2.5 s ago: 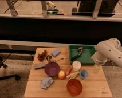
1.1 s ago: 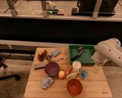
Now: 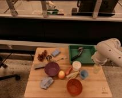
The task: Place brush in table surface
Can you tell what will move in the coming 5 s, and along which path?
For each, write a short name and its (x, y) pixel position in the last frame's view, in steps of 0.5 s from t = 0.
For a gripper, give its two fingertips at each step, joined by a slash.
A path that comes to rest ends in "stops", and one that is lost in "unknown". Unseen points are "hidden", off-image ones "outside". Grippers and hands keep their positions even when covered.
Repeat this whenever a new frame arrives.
robot's right gripper: (95, 72)/(92, 58) (95, 72)/(91, 58) (95, 72)/(92, 58) (95, 72)/(91, 58) (95, 72)/(91, 58) (95, 72)/(91, 58) (95, 72)/(92, 58) (95, 72)/(92, 58) (93, 71)/(90, 57) (91, 69)/(88, 56) (89, 67)/(85, 54)

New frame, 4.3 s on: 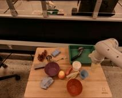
robot's right gripper: (92, 70)/(89, 56) (90, 68)/(86, 55) (88, 66)/(84, 54) (86, 64)/(81, 52) (84, 63)/(79, 52) (82, 61)/(77, 50) (82, 60)/(77, 50) (82, 58)/(77, 49) (81, 58)/(76, 48) (81, 57)/(75, 48) (81, 58)/(75, 50)

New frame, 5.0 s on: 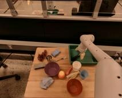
black-handled dish brush: (78, 54) (78, 54) (78, 55) (78, 55) (79, 54) (80, 54) (82, 54) (84, 55) (84, 55) (86, 56) (90, 56)
robot's right gripper: (81, 58)/(75, 50) (81, 59)/(75, 51) (80, 59)/(75, 52) (78, 56)/(77, 55) (79, 55)/(79, 55) (79, 54)/(79, 54) (82, 54)/(81, 53) (85, 54)/(84, 53) (86, 55)/(86, 54) (88, 55)/(88, 55) (92, 56)/(92, 55)

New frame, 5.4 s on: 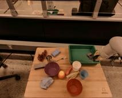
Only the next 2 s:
black-handled dish brush: (93, 57) (95, 59) (98, 61) (99, 64) (99, 66)
robot's right gripper: (95, 57)/(95, 56) (98, 59)/(98, 58) (100, 62)/(100, 61) (102, 65)/(102, 64) (102, 67)/(102, 66)

